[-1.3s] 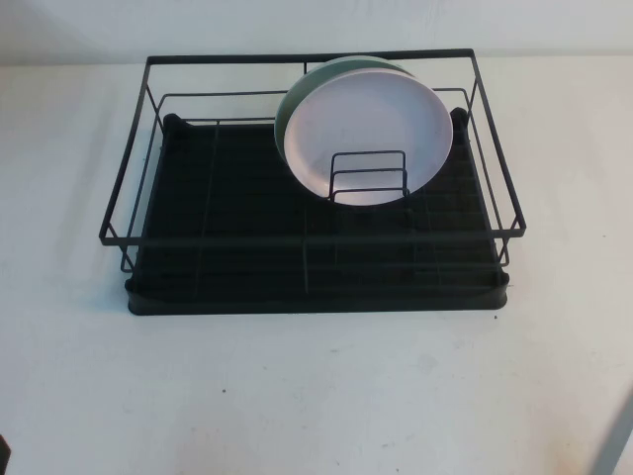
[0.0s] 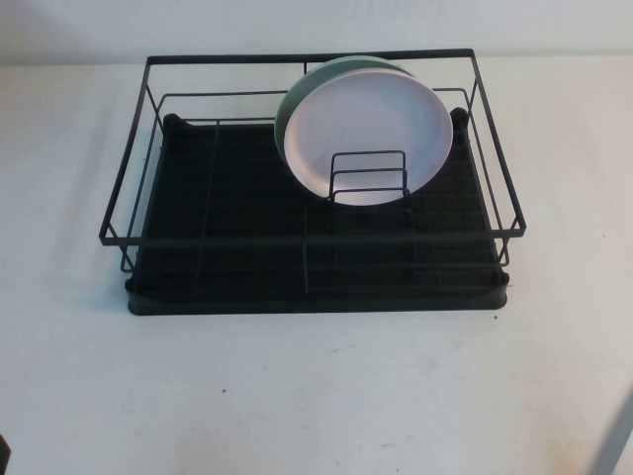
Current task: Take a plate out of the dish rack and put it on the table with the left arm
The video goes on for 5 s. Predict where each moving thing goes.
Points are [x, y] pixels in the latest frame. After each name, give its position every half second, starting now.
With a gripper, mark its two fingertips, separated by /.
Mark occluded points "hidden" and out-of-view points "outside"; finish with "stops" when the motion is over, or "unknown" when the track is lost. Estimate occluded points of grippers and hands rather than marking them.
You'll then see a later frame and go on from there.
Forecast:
pink plate: [368, 137] [368, 137] [368, 137] [368, 137] [368, 137] [368, 137] [368, 137] [368, 137] [368, 137] [373, 114] [387, 57]
robot's left gripper: outside outside outside outside [120, 194]/[120, 194] [292, 115]/[293, 117] [322, 43]/[341, 81] [344, 60]/[358, 92] [347, 72]/[361, 102] [350, 87]/[356, 98] [347, 24]/[350, 31]

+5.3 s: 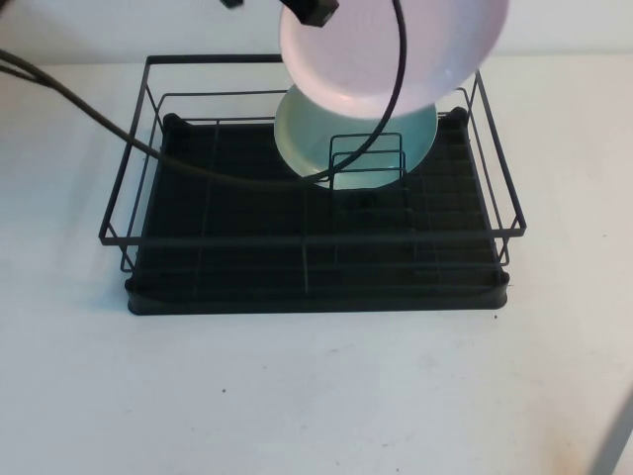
pink plate: [395, 23] [369, 220] [341, 351] [327, 370] [332, 379] [331, 385] stops
robot's left gripper: outside [314, 165]/[319, 168] [265, 334]/[270, 332] [269, 361]/[273, 359] [264, 351]/[288, 345] [189, 298]/[203, 291] [109, 263]/[109, 263] [68, 394]/[69, 394] outside outside [7, 418]/[7, 418]

